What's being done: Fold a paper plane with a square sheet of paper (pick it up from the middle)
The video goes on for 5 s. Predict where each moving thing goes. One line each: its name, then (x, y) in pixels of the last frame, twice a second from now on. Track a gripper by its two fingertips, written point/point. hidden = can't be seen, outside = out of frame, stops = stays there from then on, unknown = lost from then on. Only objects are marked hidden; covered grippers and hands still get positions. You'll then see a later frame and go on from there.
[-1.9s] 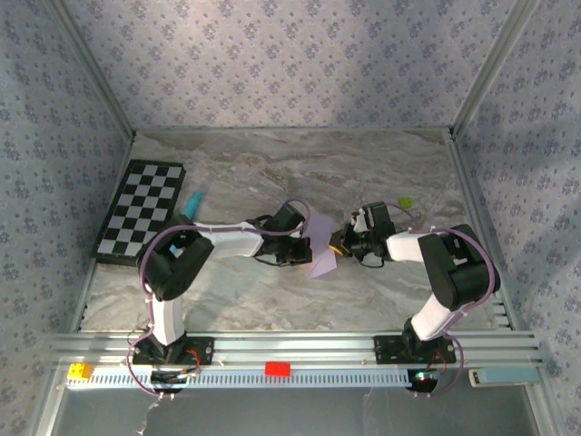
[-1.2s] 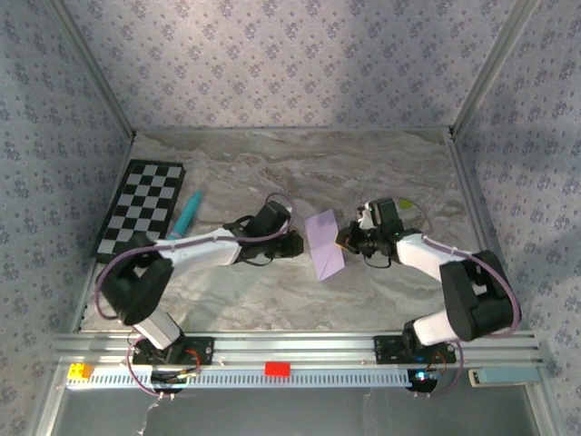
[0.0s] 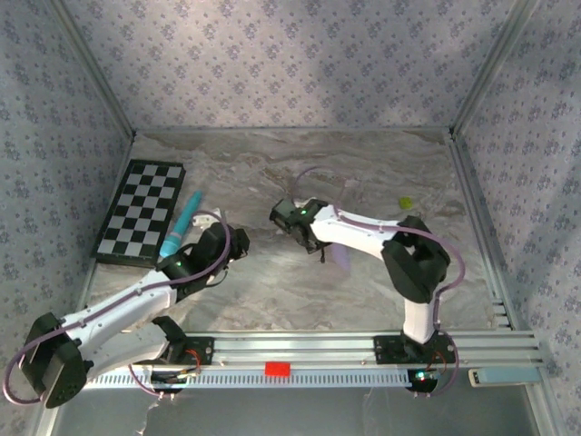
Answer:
purple paper: (337, 244) (314, 246) stops
robot's left gripper: (234, 237)/(242, 234) (233, 240)/(242, 236) (262, 244)/(270, 242) (286, 251)/(292, 249) (292, 255)/(299, 253) (295, 258)/(301, 255) stops
robot's right gripper: (328, 235)/(329, 234) (297, 242)/(305, 241) (322, 239)/(324, 240) (323, 241)/(325, 242) (327, 251)/(328, 252) stops

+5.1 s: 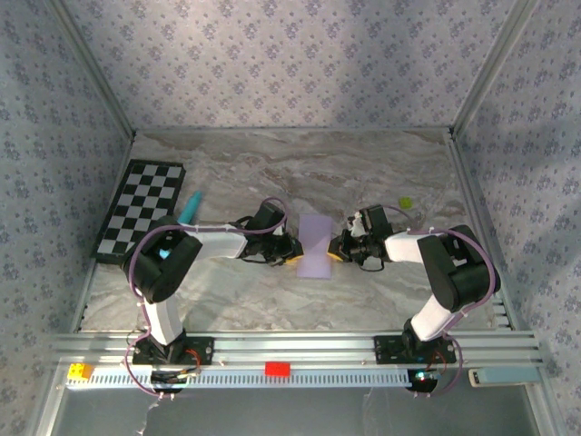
purple paper: (315, 247) (315, 247) (315, 247) (315, 246) (312, 247) (312, 247) (312, 247) (311, 247) (309, 248) (305, 252) (301, 258)
robot's left gripper: (296, 258)/(301, 255) (298, 258)/(301, 256) (299, 258)/(300, 257) (299, 254)/(299, 254) (297, 255)/(297, 255) (297, 254)/(297, 254) (297, 254)/(297, 254) (297, 254)/(297, 254) (278, 245)/(284, 240) (283, 228)/(286, 226) (301, 233)/(302, 232)
robot's right gripper: (328, 251)/(328, 252) (328, 251)/(328, 252) (328, 251)/(329, 252) (325, 239)/(335, 244) (301, 278)/(311, 267) (296, 277)/(306, 264) (300, 270)/(305, 264) (303, 267)/(304, 266) (303, 267)/(304, 266) (295, 276)/(296, 276) (295, 278)/(295, 278)

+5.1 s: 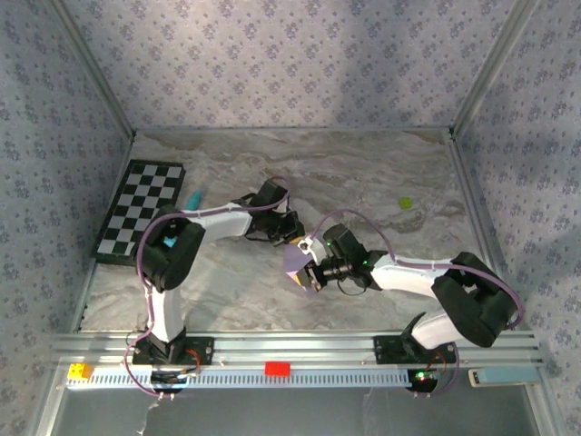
robot's left gripper: (302, 237)/(304, 237) (299, 246)/(300, 245) (300, 246)/(300, 245) (300, 245)/(301, 245) (300, 245)/(300, 245) (300, 245)/(300, 245) (300, 245)/(300, 245) (300, 245)/(300, 245) (300, 245)/(300, 245) (300, 245)/(301, 245) (291, 232)/(298, 228)
robot's right gripper: (295, 277)/(295, 277) (298, 277)/(298, 277) (305, 269)/(305, 269) stops

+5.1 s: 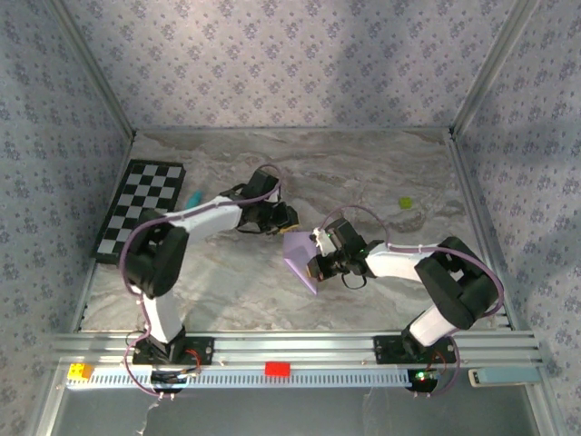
robot's left gripper: (291, 227)/(297, 224) (294, 260)/(294, 260) (299, 262)/(299, 262) (297, 267)/(297, 266) stops
robot's right gripper: (309, 270)/(309, 270) (309, 268)/(309, 268) (309, 268)/(309, 268) (309, 268)/(309, 268) (309, 264)/(314, 263) (299, 272)/(300, 272) (300, 279)/(300, 279) (305, 285)/(305, 285) (302, 285)/(303, 285) (305, 288)/(306, 288) (320, 292)/(321, 292)

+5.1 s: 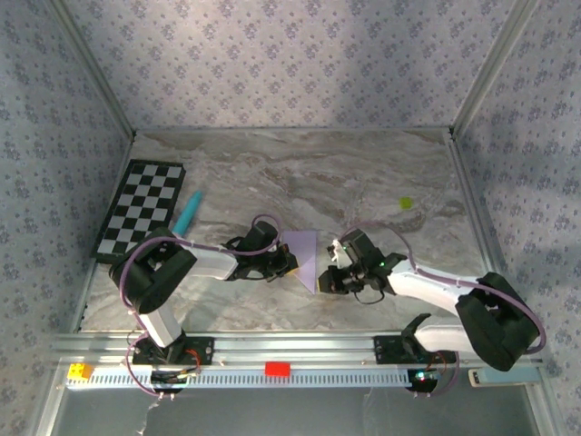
robot's left gripper: (297, 267)/(297, 267) (298, 267)/(298, 267) (299, 261)/(300, 261) (298, 268)/(298, 268) (284, 256)/(284, 256) (282, 247)/(282, 247) (290, 262)/(291, 261) (279, 254)/(280, 253) (293, 257)/(293, 257) stops
robot's right gripper: (318, 288)/(320, 288) (301, 275)/(302, 275) (304, 280)/(305, 280) (305, 280)/(305, 281) (305, 280)/(305, 280) (305, 279)/(305, 279) (305, 279)/(306, 279) (306, 279)/(306, 279) (308, 279)/(309, 279) (299, 268)/(299, 268) (295, 272)/(296, 272)

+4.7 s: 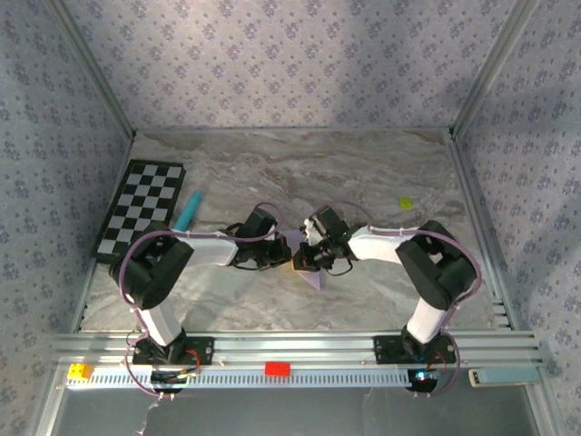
robot's left gripper: (291, 260)/(291, 260) (291, 259)/(291, 259) (291, 259)/(291, 259) (291, 259)/(291, 259) (284, 264)/(291, 261) (273, 256)/(283, 251) (273, 257)/(282, 251) (279, 253)/(289, 246) (286, 249)/(291, 245) (289, 243)/(290, 242) (292, 242)/(294, 240)
robot's right gripper: (293, 268)/(294, 268) (299, 275)/(300, 276) (311, 286)/(312, 286) (320, 287)/(322, 288) (320, 262)/(328, 263) (311, 264)/(317, 265) (311, 262)/(314, 262) (316, 259)/(317, 260) (317, 257)/(318, 257) (321, 258)/(328, 259) (316, 276)/(325, 271)

